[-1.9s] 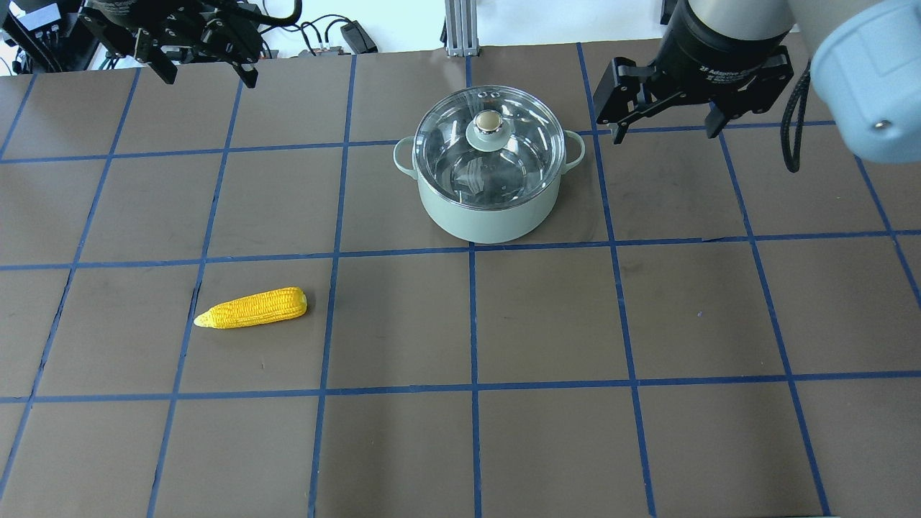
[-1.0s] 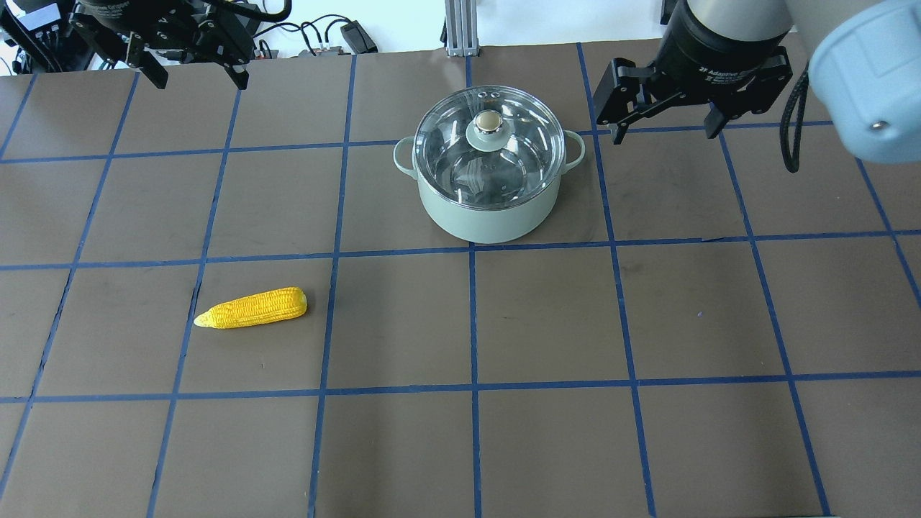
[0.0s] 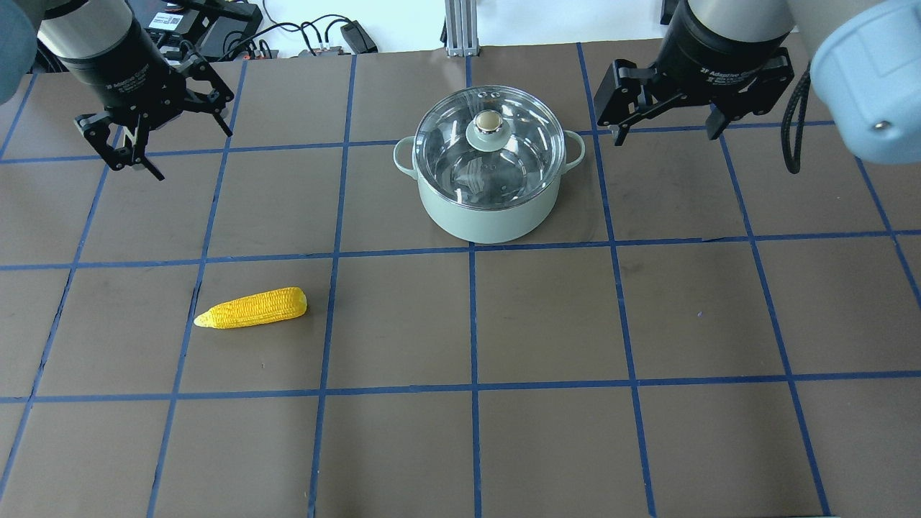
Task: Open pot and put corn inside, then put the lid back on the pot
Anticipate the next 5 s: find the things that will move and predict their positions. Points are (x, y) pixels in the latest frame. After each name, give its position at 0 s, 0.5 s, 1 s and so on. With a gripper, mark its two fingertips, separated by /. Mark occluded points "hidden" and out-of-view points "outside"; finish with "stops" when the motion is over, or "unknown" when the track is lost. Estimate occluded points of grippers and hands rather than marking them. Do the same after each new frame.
robot's left gripper: (166, 169)/(229, 132) (151, 206)/(196, 157) (145, 234)/(175, 181) (166, 258)/(187, 207) (180, 286)/(201, 236) (201, 303)/(215, 255) (225, 314)/(235, 267) (241, 311)/(248, 264) (252, 327)/(258, 280) stops
robot's right gripper: (618, 139)/(704, 134) (619, 138)/(704, 133) (618, 138)/(704, 133) (618, 138)/(703, 133) (616, 138)/(701, 134) (592, 99)/(670, 95) (505, 85)/(567, 88) (466, 101)/(520, 107) (463, 112)/(516, 117) (467, 121)/(513, 124) (476, 126)/(506, 127)

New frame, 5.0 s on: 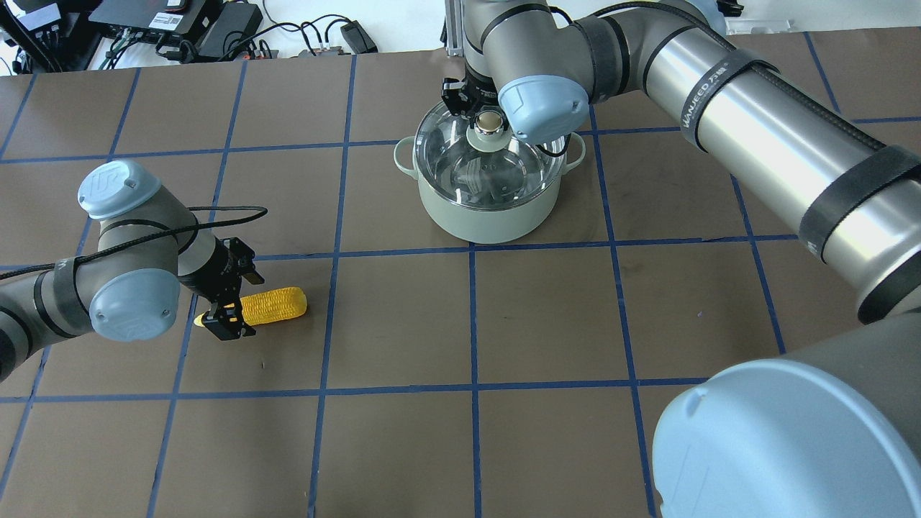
yellow corn cob: (255, 308) (255, 308) (255, 312) (240, 293) (210, 240) (222, 148) (314, 80) (378, 100) (442, 119) (489, 133) (490, 136)
glass pot lid: (489, 145) (492, 133) (519, 117) (618, 159) (635, 171) stops
robot's left gripper: (251, 330)/(259, 283) (254, 339)/(262, 292) (256, 333)/(262, 297) (251, 311)/(253, 295) (203, 221)/(205, 205) (230, 156)/(231, 139) (324, 83)/(321, 66) (427, 93)/(425, 77) (483, 129)/(481, 114) (496, 143)/(494, 128) (495, 142)/(494, 125)
robot's right gripper: (476, 126)/(506, 127) (477, 111)/(507, 112) (526, 81)/(561, 81) (607, 123)/(649, 123) (613, 135)/(656, 135) stops

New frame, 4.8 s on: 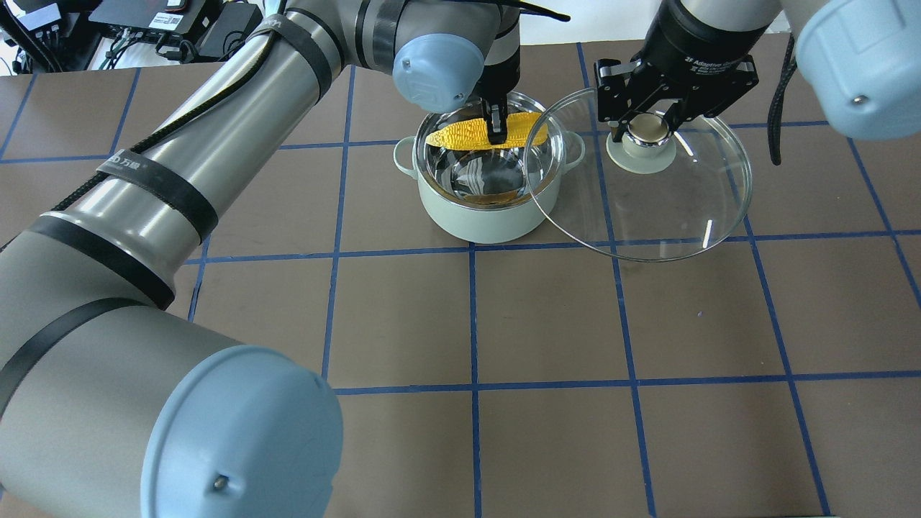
yellow corn cob: (489, 132) (491, 145) (492, 157) stops
glass pot lid: (638, 171) (638, 172) (639, 171) (628, 144) (547, 110) (495, 128) (490, 138) (491, 143) stops
robot's left gripper: (496, 141)/(494, 125) (496, 146)/(493, 110) (482, 121)/(478, 70) (359, 76)/(358, 20) (218, 86)/(245, 28) (164, 105)/(217, 43) (180, 106)/(234, 52) (154, 95)/(226, 48) (120, 86)/(211, 54) (126, 87)/(216, 61) (154, 118)/(238, 99)
robot's right gripper: (616, 136)/(658, 135) (616, 138)/(659, 136) (616, 137)/(658, 135) (613, 115)/(655, 114) (544, 76)/(580, 75) (476, 102)/(508, 103) (474, 109)/(505, 110) (478, 121)/(508, 121) stops

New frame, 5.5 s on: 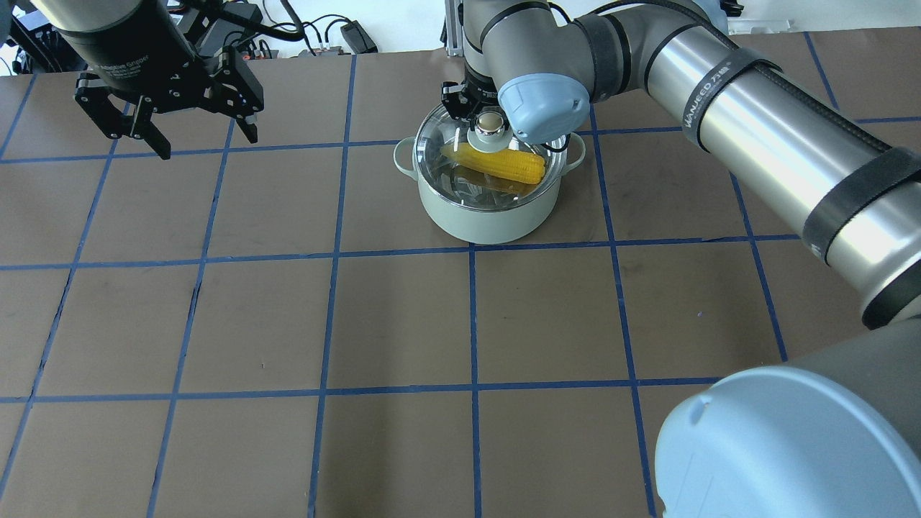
robot's left gripper: (172, 150)/(251, 135) (176, 159)/(255, 149) (180, 161)/(258, 155) (188, 154)/(263, 150) stops
robot's right gripper: (476, 128)/(506, 128) (476, 120)/(505, 119) (475, 119)/(504, 118) (475, 119)/(504, 119) (475, 121)/(504, 120) (474, 122)/(503, 122) (476, 122)/(505, 122) (476, 124)/(505, 124) (476, 127)/(505, 127) (477, 128)/(507, 127) (469, 113)/(525, 113)

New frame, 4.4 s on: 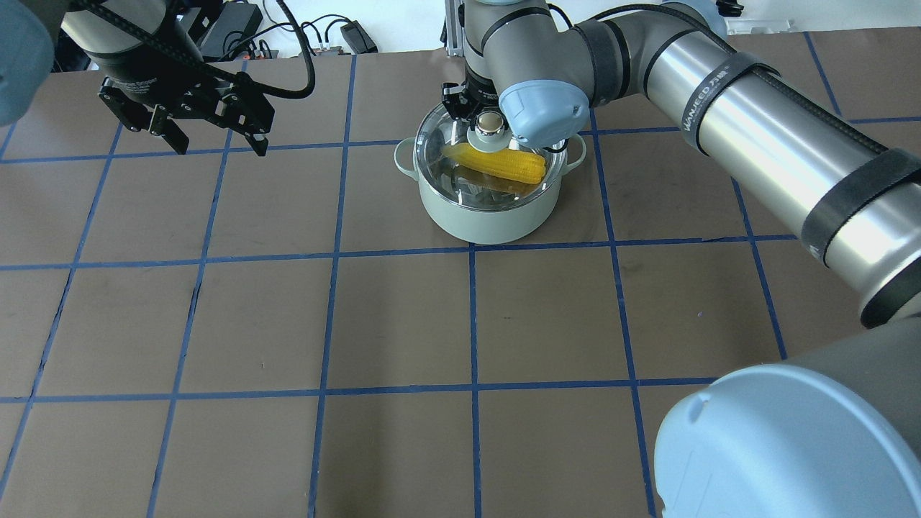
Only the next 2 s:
robot's right gripper: (476, 127)/(505, 127) (468, 120)/(521, 119) (500, 84)/(561, 83) (606, 113)/(685, 112) (620, 133)/(703, 133)

